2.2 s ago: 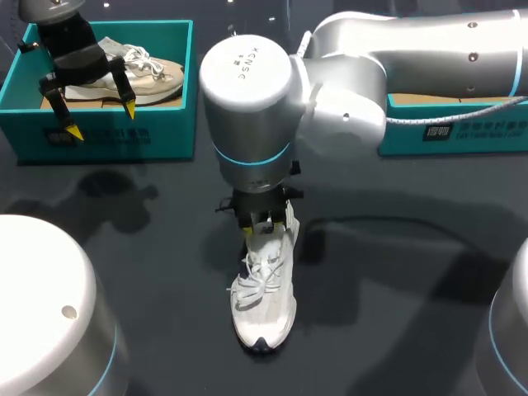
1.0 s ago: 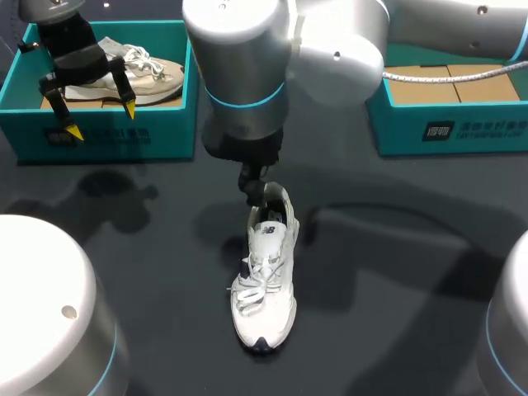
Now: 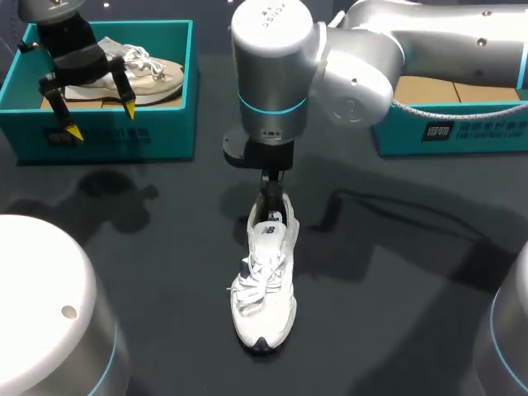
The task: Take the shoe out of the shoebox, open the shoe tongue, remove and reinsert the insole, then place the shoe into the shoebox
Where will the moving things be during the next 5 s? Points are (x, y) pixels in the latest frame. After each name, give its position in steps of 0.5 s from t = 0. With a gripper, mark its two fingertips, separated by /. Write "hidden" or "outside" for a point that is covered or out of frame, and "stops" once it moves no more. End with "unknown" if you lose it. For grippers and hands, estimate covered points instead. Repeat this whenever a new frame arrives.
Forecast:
white sneaker: (265, 268) (267, 262) (268, 249) (286, 217) (318, 159) (351, 101) (393, 68) (437, 42) (469, 28) (506, 29) (510, 27)
robot's right gripper: (273, 212)/(277, 176) (275, 204)/(278, 189) (280, 191)/(281, 186) (291, 164)/(292, 159) (315, 118)/(315, 113) (357, 26)/(357, 20) (364, 18)/(364, 12) outside outside outside outside

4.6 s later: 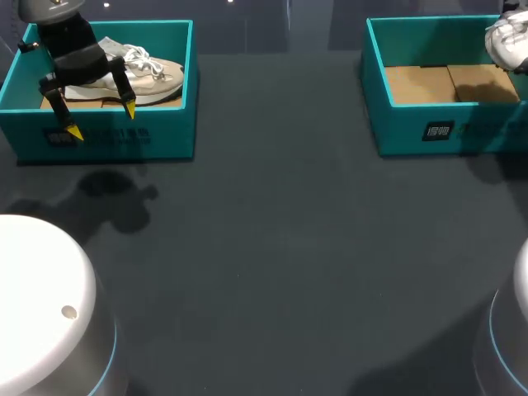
white sneaker: (513, 30) (509, 26) (485, 17) (480, 26) (475, 35) (469, 51) (465, 75) (464, 87) (463, 100) (462, 104) (461, 104)
robot's right gripper: outside outside outside outside outside outside outside outside outside (523, 107)/outside (519, 110)/(525, 109)

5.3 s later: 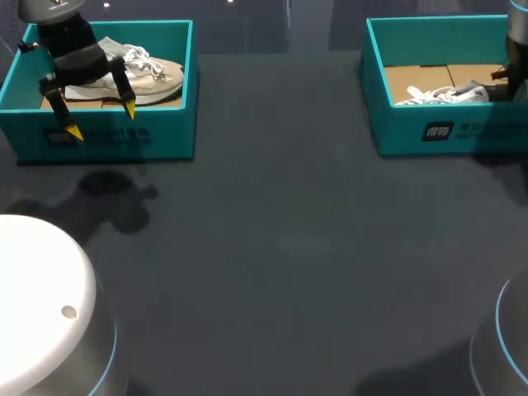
robot's left gripper: (127, 119)/(83, 138) (127, 119)/(83, 138) (127, 119)/(83, 138) (127, 119)/(83, 138) (103, 99)/(56, 114) (63, 66)/(15, 68) (44, 47)/outside (38, 36)/outside (61, 34)/(23, 27) (74, 47)/(37, 40) (78, 62)/(45, 55)
robot's right gripper: (516, 108)/outside (508, 108)/outside (504, 94)/outside (505, 71)/outside stops

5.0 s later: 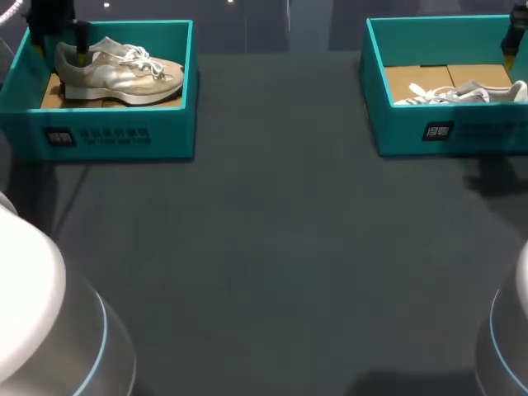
beige sneaker: (117, 73) (117, 73) (112, 63) (107, 53) (101, 43) (120, 30) (138, 18) (166, 23) (205, 70) (247, 124) (279, 169)
robot's left gripper: (78, 62)/(45, 55) (76, 70)/(46, 65) (69, 76)/(52, 73) (57, 68)/(51, 67) (42, 42)/(35, 40) (34, 7)/(26, 6) outside (89, 9)/(81, 7) (129, 58)/(120, 55) (161, 108)/(152, 105) (205, 159)/(196, 157)

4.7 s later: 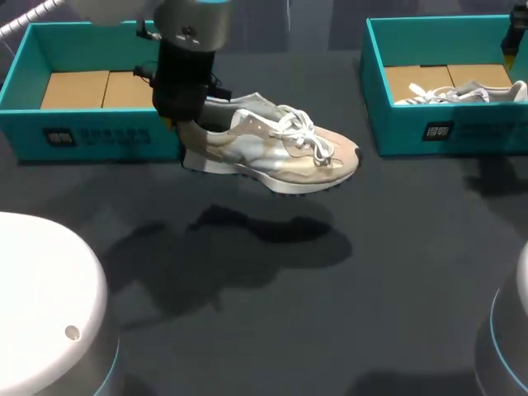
beige sneaker: (266, 145) (288, 185) (305, 220) (306, 235) (307, 251) stops
robot's left gripper: (181, 130)/(172, 128) (213, 176)/(205, 174) (229, 210)/(221, 209) (231, 232)/(223, 231) (233, 238)/(222, 236) (257, 228)/(212, 226) (232, 200)/(184, 210) (208, 183)/(164, 207) (193, 186)/(157, 214) (181, 192)/(158, 223) (177, 210)/(164, 244)

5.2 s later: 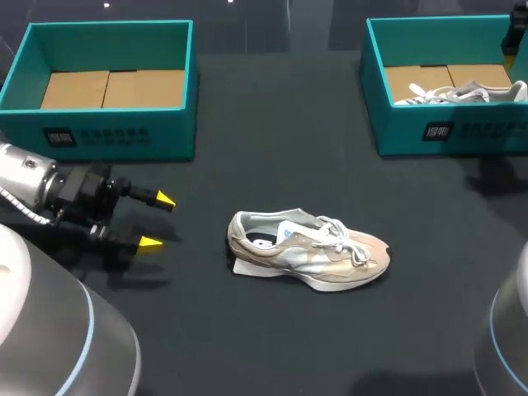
robot's left gripper: (172, 211)/(161, 246) (178, 215)/(169, 250) (202, 218)/(196, 253) (224, 223)/(218, 258) (238, 227)/(233, 262) (254, 231)/(247, 267) (268, 234)/(262, 270) stops
robot's right gripper: (508, 69)/outside (508, 69)/outside (508, 69)/outside (508, 69)/outside (508, 69)/outside (508, 69)/outside (508, 69)/outside (508, 69)/outside (508, 69)/outside (508, 69)/outside (480, 88)/outside

